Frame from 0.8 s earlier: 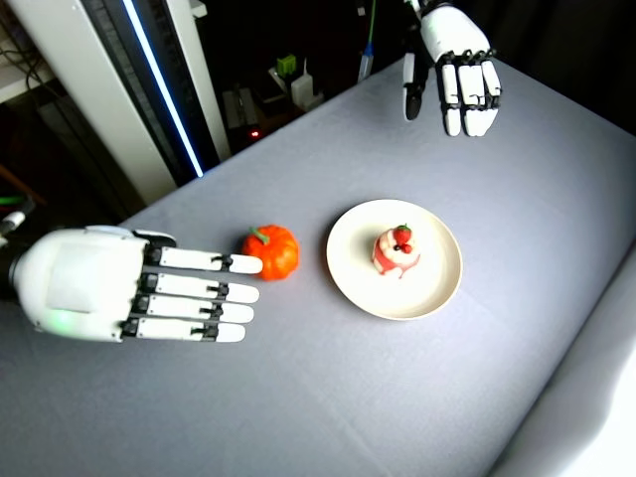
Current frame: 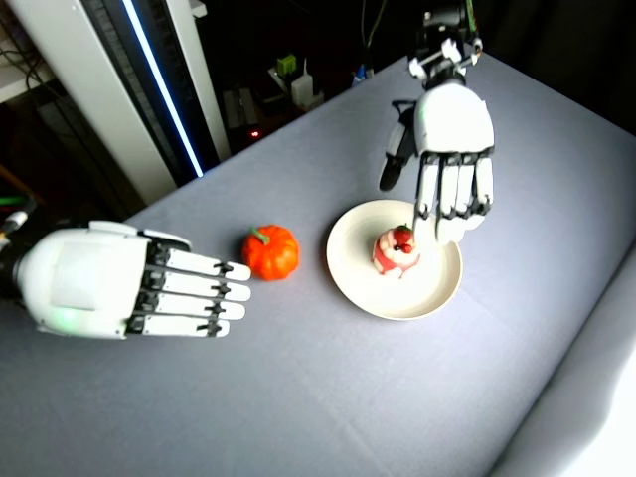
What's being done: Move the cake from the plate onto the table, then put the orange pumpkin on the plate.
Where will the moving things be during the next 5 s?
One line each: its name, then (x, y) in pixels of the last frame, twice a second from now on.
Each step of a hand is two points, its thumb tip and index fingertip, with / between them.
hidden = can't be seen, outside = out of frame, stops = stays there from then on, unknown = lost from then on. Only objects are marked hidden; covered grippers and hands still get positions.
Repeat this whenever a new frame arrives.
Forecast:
small strawberry cake: (396, 251) (396, 251) (395, 241) (408, 192) (421, 143) (415, 142) (408, 149) stops
orange pumpkin: (270, 252) (270, 252) (270, 252) (270, 252) (270, 252) (270, 252) (270, 252) (270, 252) hidden hidden (386, 254)
left robot hand: (189, 246)/(248, 273) (183, 246)/(230, 255) (199, 231)/(263, 254) (201, 228)/(263, 251) (203, 226)/(263, 247) (202, 230)/(264, 252) (222, 231)/(290, 235) (252, 228)/(313, 223) (272, 229)/(318, 229) (339, 225)/(378, 224) (391, 202)/(437, 202)
right robot hand: (386, 188)/(420, 241) (369, 221)/(393, 280) (383, 228)/(399, 264) (395, 181)/(412, 217) (408, 134)/(425, 169) (399, 136)/(425, 167) (386, 131)/(430, 163) (376, 117)/(434, 151) (370, 111)/(433, 144) (369, 108)/(437, 136) (372, 107)/(444, 123)

